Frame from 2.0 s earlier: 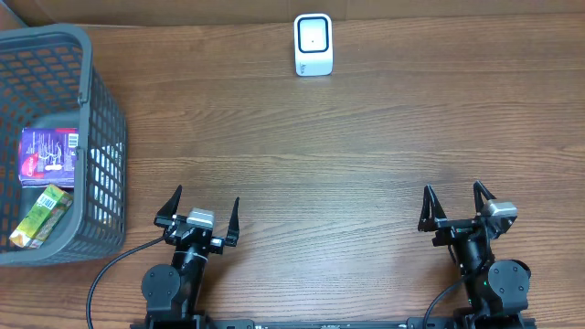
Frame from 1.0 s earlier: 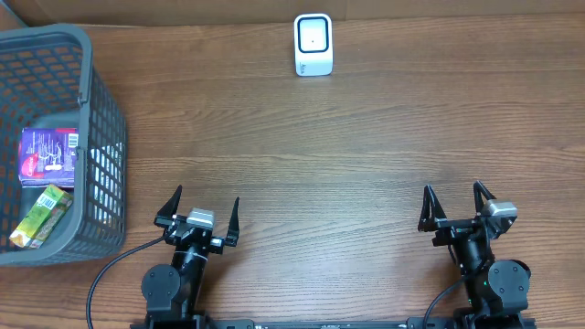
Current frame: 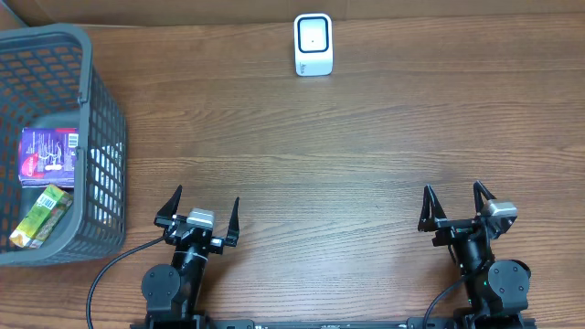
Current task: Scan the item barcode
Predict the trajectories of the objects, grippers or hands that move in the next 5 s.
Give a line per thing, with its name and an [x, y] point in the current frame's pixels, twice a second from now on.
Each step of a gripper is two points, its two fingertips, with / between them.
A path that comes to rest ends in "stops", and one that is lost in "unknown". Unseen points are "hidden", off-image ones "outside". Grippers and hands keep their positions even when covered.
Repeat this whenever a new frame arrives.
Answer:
robot's left gripper: [184, 188]/[233, 198] [184, 188]/[233, 198] [183, 188]/[232, 196] [165, 178]/[219, 185] [159, 133]/[216, 141] [145, 109]/[206, 110] [129, 103]/[187, 97] outside/[14, 129] [5, 210]/[33, 166] [66, 229]/[94, 193] [80, 223]/[108, 193]
robot's right gripper: [427, 188]/[474, 183] [428, 186]/[475, 182] [426, 187]/[473, 181] [439, 187]/[492, 179] [450, 168]/[509, 161] [435, 148]/[491, 139] [411, 137]/[460, 136] [409, 141]/[456, 141] stops

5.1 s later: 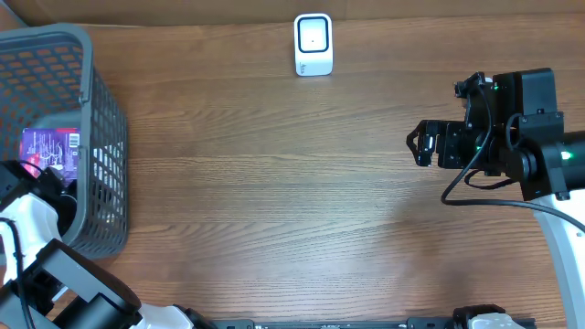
white tube with gold cap: [103, 181] [104, 181] [105, 180] [99, 176] [72, 148] [59, 77] [230, 78] [322, 147] [332, 166] [327, 177] [327, 178]
robot's left gripper: [84, 223]/[110, 194] [90, 215]/[112, 193] [106, 202]/[129, 187] [119, 191]/[120, 190] [73, 148]/[74, 147] [51, 87]/[53, 87] [250, 99]/[251, 98] [318, 165]/[320, 165] [325, 176]/[337, 173] [316, 178]/[337, 175] [275, 109]/[291, 106]
robot's right gripper: [409, 142]/[457, 142] [409, 141]/[456, 141] [406, 140]/[453, 140] [405, 137]/[451, 137] [405, 133]/[451, 133] stops

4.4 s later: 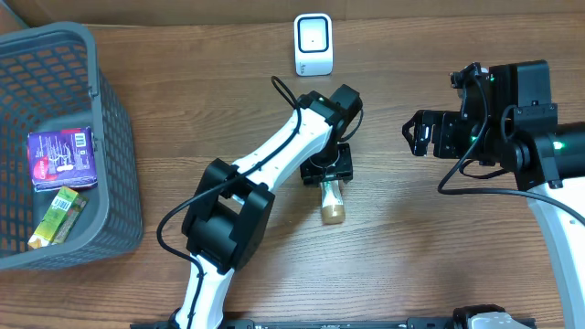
purple and pink pack: [62, 159] [62, 159] [62, 159] [62, 159] [62, 159] [62, 159] [62, 159] [63, 159] [64, 160] [65, 162] [46, 138]
robot's left gripper: [319, 183]/[341, 180] [285, 121]/[302, 118] [154, 86]/[191, 73] outside/[26, 136] outside/[32, 148] outside/[33, 132] [23, 167]/[52, 144] [19, 175]/[58, 153] [33, 181]/[65, 163] [55, 172]/[55, 172] [16, 136]/[16, 136]

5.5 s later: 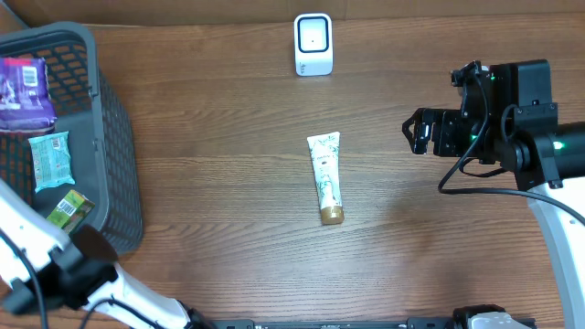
purple and pink pack: [18, 95] [73, 57] [217, 154] [246, 157] [271, 162] stops
robot's left gripper: outside [46, 75]/[47, 75] [193, 89]/[193, 89] [227, 106]/[227, 106] [204, 96]/[221, 92] [90, 110]/[150, 90] outside/[30, 127] [5, 208]/[40, 159] [39, 219]/[66, 176] [48, 215]/[86, 188] [45, 210]/[91, 193]

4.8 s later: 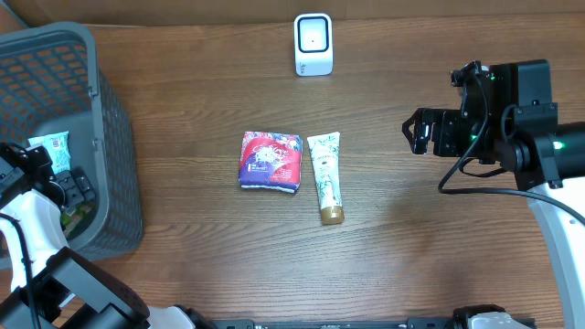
green and yellow pouch: [60, 219] [60, 219] [60, 219] [72, 219] [88, 218] [96, 209] [102, 199] [100, 194] stops
robot's left gripper: [39, 206]/[83, 187] [49, 207]/[92, 199] [59, 210]/[97, 204] [72, 202]/[88, 195] [88, 194]/[100, 184] [101, 213]/[118, 197] [101, 204]/[108, 196] [26, 152]/[42, 137] [70, 187]/[85, 168] [87, 213]/[114, 177] [95, 209]/[113, 186]

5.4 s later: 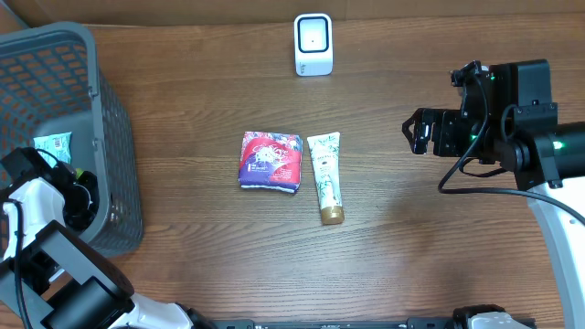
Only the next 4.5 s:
white tube with gold cap: [326, 178] [326, 178] [326, 178] [326, 178] [326, 178] [326, 178] [326, 178] [327, 178] [344, 182] [356, 185]
purple and pink pack: [271, 162] [271, 162] [271, 162] [271, 162] [271, 162] [271, 162] [271, 162] [276, 161] [300, 166] [314, 170]
green and yellow pouch: [96, 195] [81, 183] [63, 154] [42, 100] [141, 79] [218, 113] [230, 149] [235, 154] [259, 157] [270, 163]
robot's left gripper: [105, 207]/[112, 197] [108, 205]/[111, 202] [56, 165]/[58, 162] [33, 112]/[36, 109] [168, 92]/[172, 91] [238, 128]/[241, 127] [231, 154]/[234, 154] [227, 162]/[230, 162] [272, 164]/[274, 165] [259, 168]/[274, 169]

